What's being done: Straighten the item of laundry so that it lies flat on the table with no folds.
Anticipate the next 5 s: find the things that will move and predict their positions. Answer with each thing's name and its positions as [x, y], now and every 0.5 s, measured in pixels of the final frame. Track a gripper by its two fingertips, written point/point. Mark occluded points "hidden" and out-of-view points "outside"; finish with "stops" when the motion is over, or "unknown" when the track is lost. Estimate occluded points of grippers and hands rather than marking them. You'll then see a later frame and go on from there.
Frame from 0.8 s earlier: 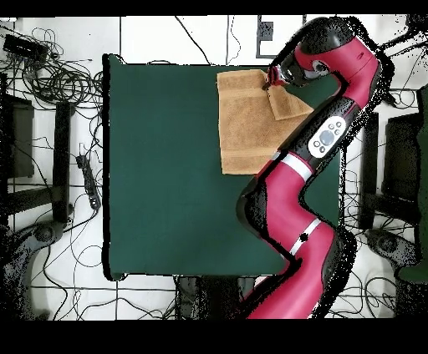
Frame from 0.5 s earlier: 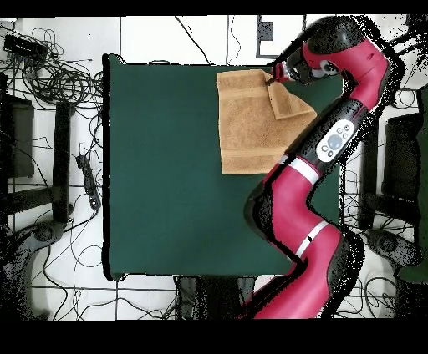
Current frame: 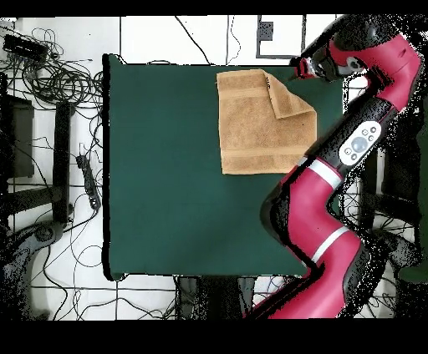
gripper: [295, 79]/[307, 77] [321, 86]/[333, 86] [303, 86]/[315, 85] [277, 93]/[288, 92] [282, 111]/[291, 105] [283, 108]/[295, 103] [265, 89]/[279, 85] [232, 92]/[245, 87] [229, 94]/[242, 91] [237, 82]/[250, 81] [249, 77]/[262, 77]

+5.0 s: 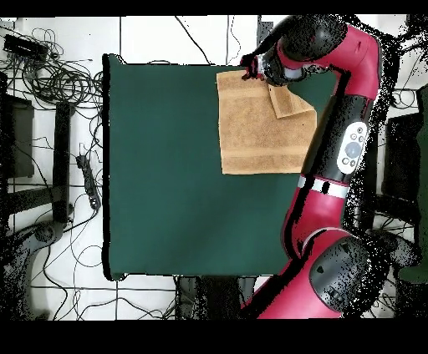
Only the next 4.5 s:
tan towel: [266, 124] [266, 124] [266, 124] [266, 124] [266, 124] [267, 123] [268, 121] [269, 118] [274, 111] [275, 110]
gripper: [249, 77]/[262, 77] [254, 87]/[266, 88] [264, 105]/[276, 106] [270, 111]/[281, 112] [266, 114]/[277, 114] [260, 112]/[272, 113] [262, 110]/[273, 110] [264, 109]/[275, 108] [268, 101]/[279, 98] [270, 101]/[279, 97]

